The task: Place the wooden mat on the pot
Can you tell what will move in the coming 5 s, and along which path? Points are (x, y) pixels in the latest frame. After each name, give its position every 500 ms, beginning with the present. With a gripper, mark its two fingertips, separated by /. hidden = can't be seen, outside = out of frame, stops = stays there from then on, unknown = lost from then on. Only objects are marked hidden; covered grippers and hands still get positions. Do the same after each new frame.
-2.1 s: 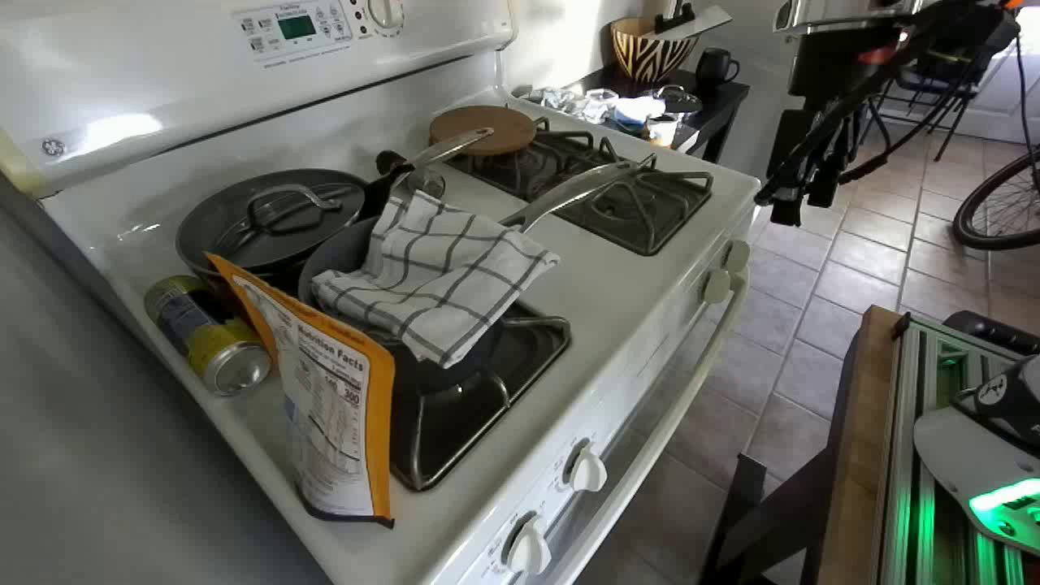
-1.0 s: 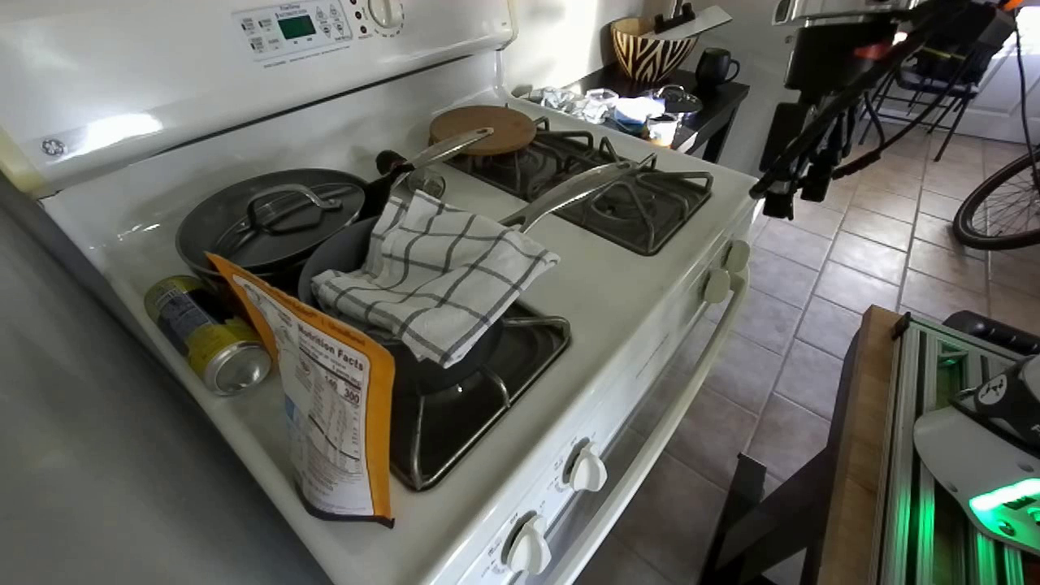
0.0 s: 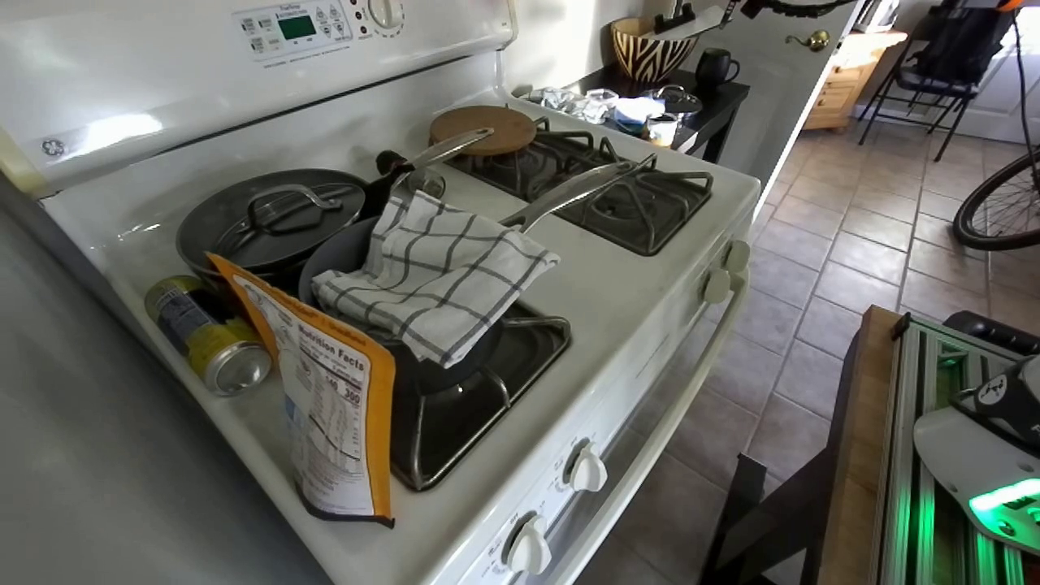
gripper: (743, 13)/outside (717, 14)/outside (633, 42)/(593, 23) (581, 58)/(541, 43) (555, 80)/(523, 59) (576, 94)/(554, 78) (570, 86)/(547, 72) (548, 86)/(531, 70) (537, 114)/(522, 100) (532, 115)/(519, 99) (525, 118)/(515, 101)

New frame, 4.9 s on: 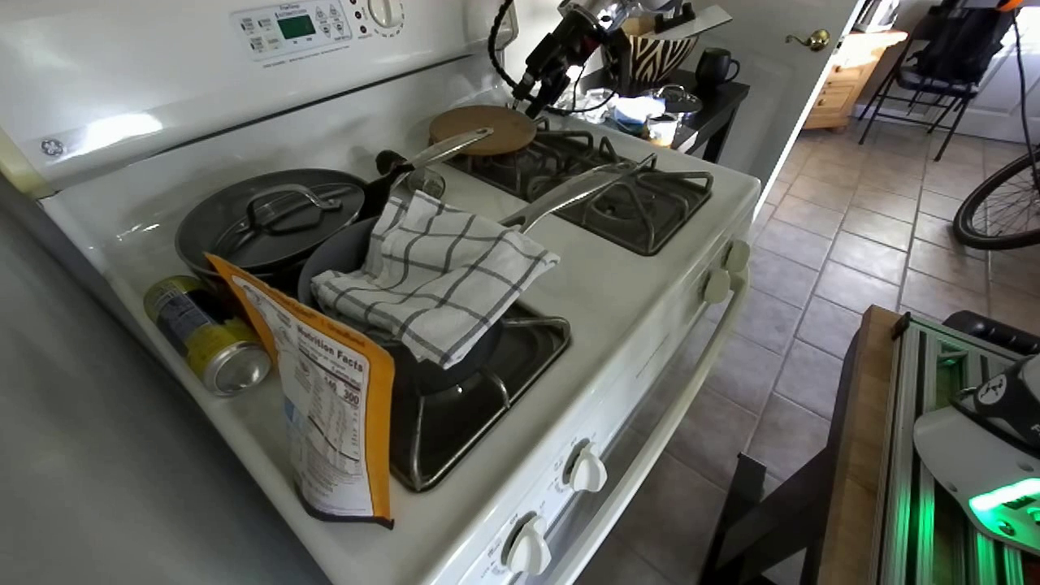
round cork mat: (483, 130) (480, 132) (472, 134) (467, 124) (476, 88) (500, 59) (519, 35) (512, 42) (485, 63) (454, 108) (440, 132)
gripper: (528, 118)/(517, 101) (516, 123)/(505, 107) (511, 124)/(507, 119) (495, 96)/(494, 93) (517, 57)/(517, 54) (573, 28)/(574, 24) outside outside (513, 8)/(515, 0) (488, 50)/(488, 43) (460, 71)/(458, 65)

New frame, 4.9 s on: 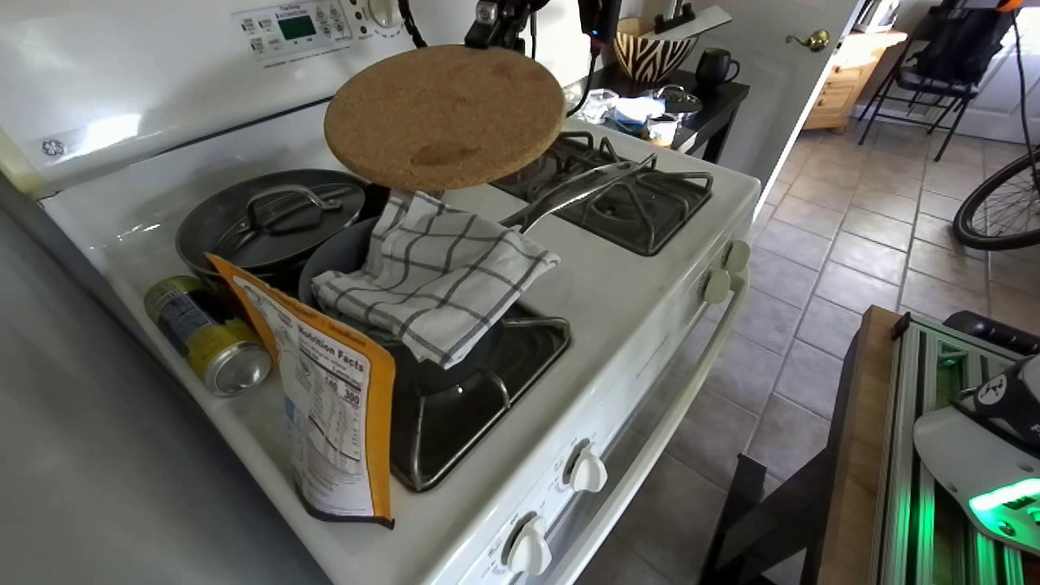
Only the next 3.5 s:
round cork mat: (444, 117) (430, 172) (416, 227) (411, 234) (408, 234) (405, 235) (409, 247) (413, 259)
gripper: (476, 60)/(475, 53) (436, 118)/(434, 113) (439, 155)/(436, 151) (429, 137)/(428, 132) (426, 134)/(425, 128) (419, 151)/(412, 124) (440, 151)/(409, 93) (444, 43)/outside

